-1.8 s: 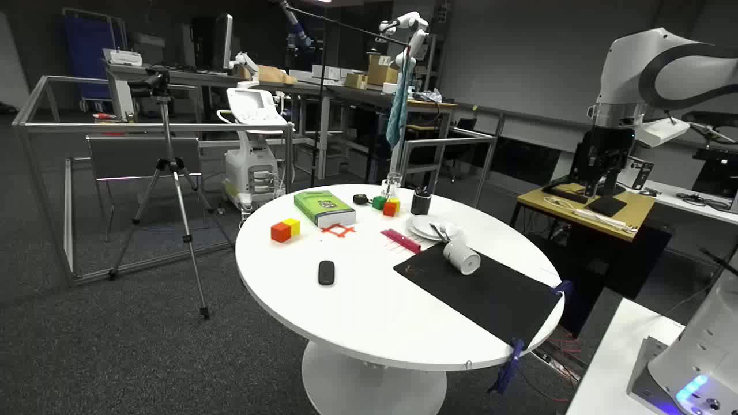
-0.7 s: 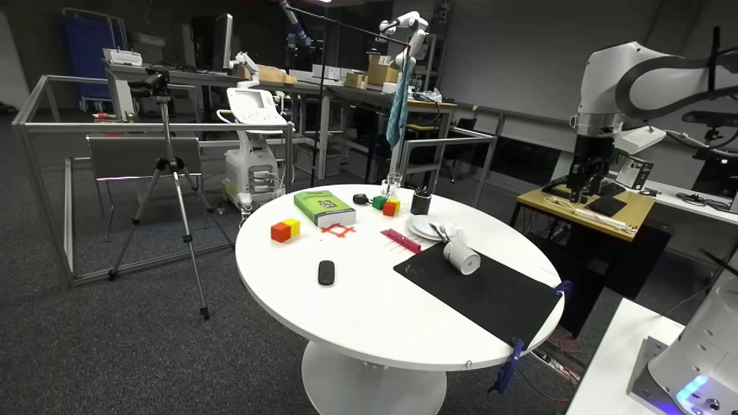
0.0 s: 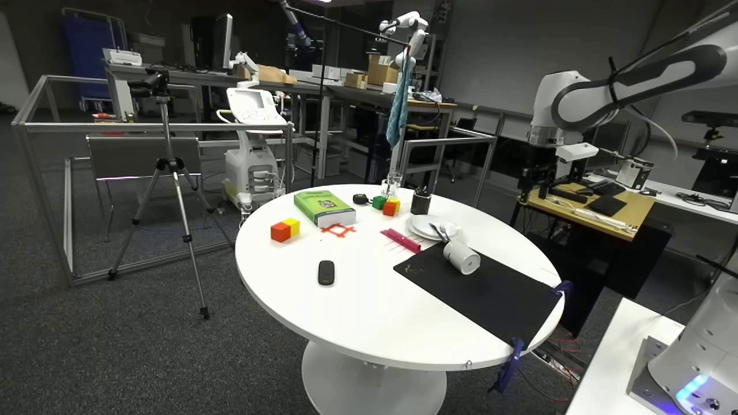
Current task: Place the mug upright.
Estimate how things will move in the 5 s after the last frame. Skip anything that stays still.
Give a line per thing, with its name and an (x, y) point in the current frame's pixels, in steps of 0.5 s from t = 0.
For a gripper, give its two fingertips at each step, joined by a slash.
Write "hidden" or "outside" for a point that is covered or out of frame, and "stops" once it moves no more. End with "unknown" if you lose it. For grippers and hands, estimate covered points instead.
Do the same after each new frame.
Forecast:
gripper: (540, 198)/(523, 204) (525, 204)/(508, 207) (521, 204)/(504, 206) (505, 211)/(491, 211) (503, 228)/(492, 227) (501, 231)/(491, 230) (497, 236)/(488, 235) (486, 243)/(477, 242) (480, 242)/(474, 241) (471, 243)/(472, 245) (465, 240)/(473, 244)

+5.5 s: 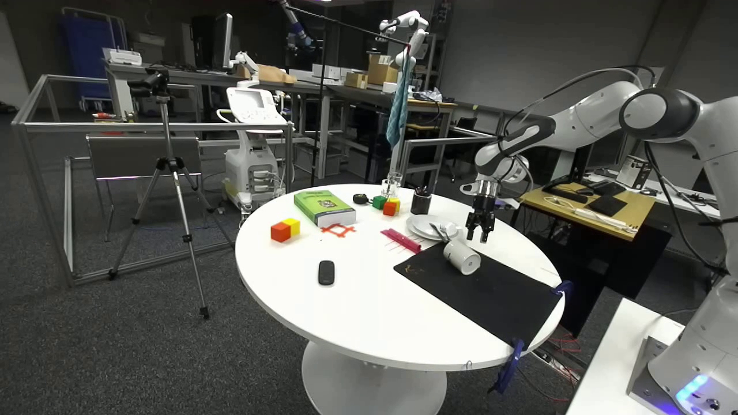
gripper: (470, 240)/(483, 244) (468, 242)/(482, 246) (465, 247)/(479, 250) (465, 251)/(479, 254) (462, 253)/(476, 256) (460, 254)/(474, 256) (462, 255)/(478, 255) (462, 257)/(479, 257) (467, 261)/(474, 260) (468, 258)/(471, 258) (463, 247)/(466, 247)

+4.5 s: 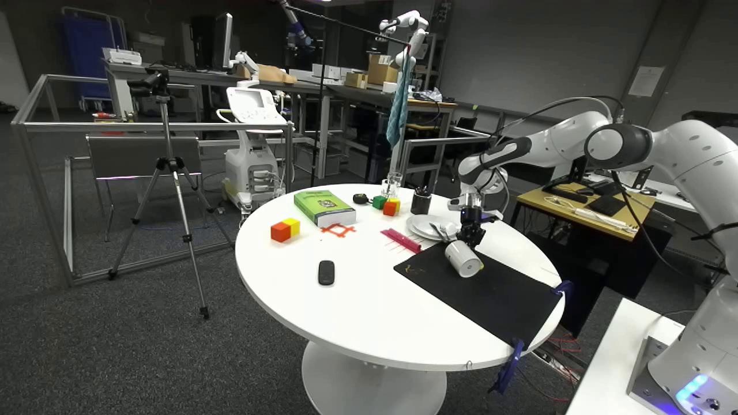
white mug with yellow interior: (464, 259) (460, 249) (456, 239) (459, 237) (467, 241) (470, 245) (474, 248) (477, 248) (479, 244) (482, 235) (486, 244)
gripper: (468, 259)/(471, 258) (464, 248)/(467, 248) (458, 234)/(461, 235) (462, 231)/(466, 232) (472, 235)/(475, 237) (478, 241)/(481, 244) (481, 238)/(483, 241) (484, 235)/(486, 238) (487, 233)/(489, 237) (488, 220)/(490, 224) (490, 226)/(493, 230)

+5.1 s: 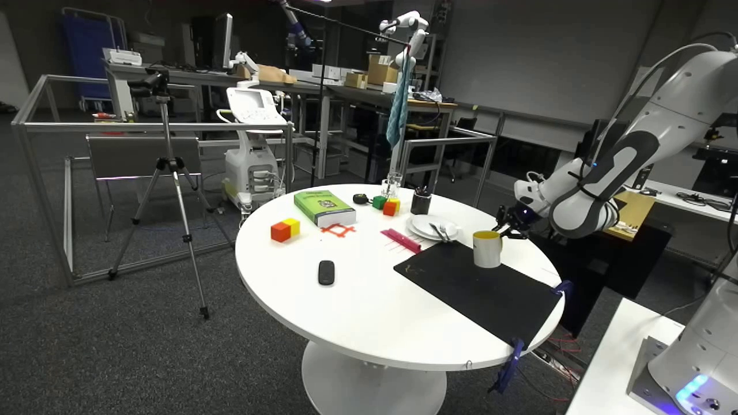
white mug with yellow interior: (488, 249) (487, 254) (481, 251) (475, 250) (472, 257) (471, 261) stops
gripper: (492, 233)/(494, 236) (491, 238)/(494, 242) (483, 237)/(486, 241) (480, 234)/(483, 238) (476, 243)/(479, 246) (474, 244)/(477, 247) (470, 239)/(480, 251) (470, 236)/(487, 257) (473, 242)/(492, 262) (477, 235)/(494, 255) (471, 220)/(487, 240)

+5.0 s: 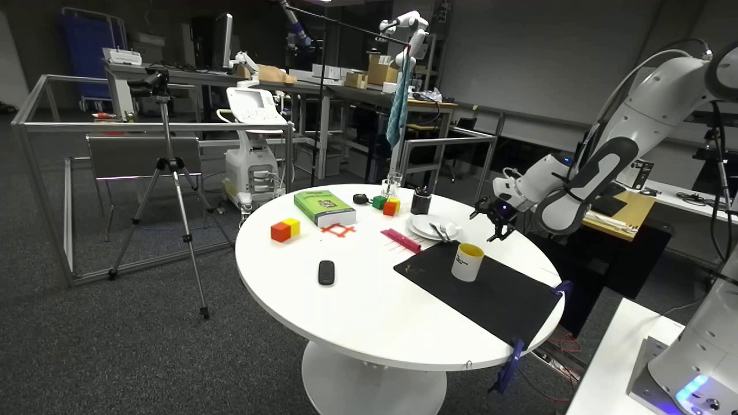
gripper: (471, 220)/(487, 240) (454, 209)/(471, 228) (442, 220)/(452, 230) (438, 230)/(438, 230) (440, 237)/(440, 238) (445, 243)/(445, 243) (451, 248)/(451, 248) (459, 249)/(459, 249) (467, 249)/(467, 249) (474, 248)/(474, 248) (478, 249)/(478, 249)

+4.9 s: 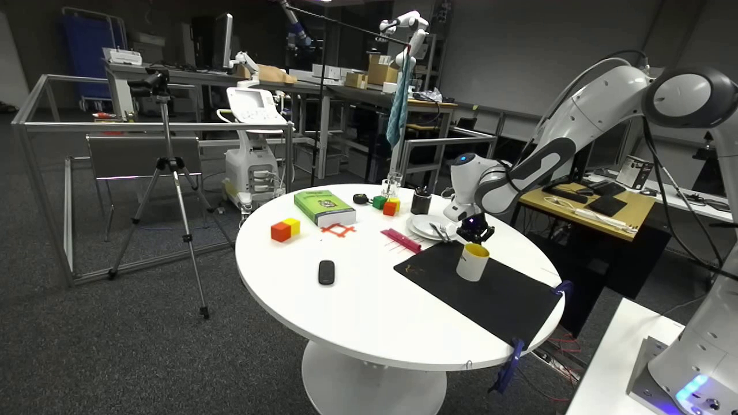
gripper: (477, 249)/(478, 249) (477, 246)/(478, 246) (474, 233)/(474, 233) (474, 215)/(474, 215) (478, 205)/(478, 205) (492, 189)/(492, 189) (502, 178)/(502, 178) (511, 178)/(510, 182) (505, 222)/(511, 235) stops

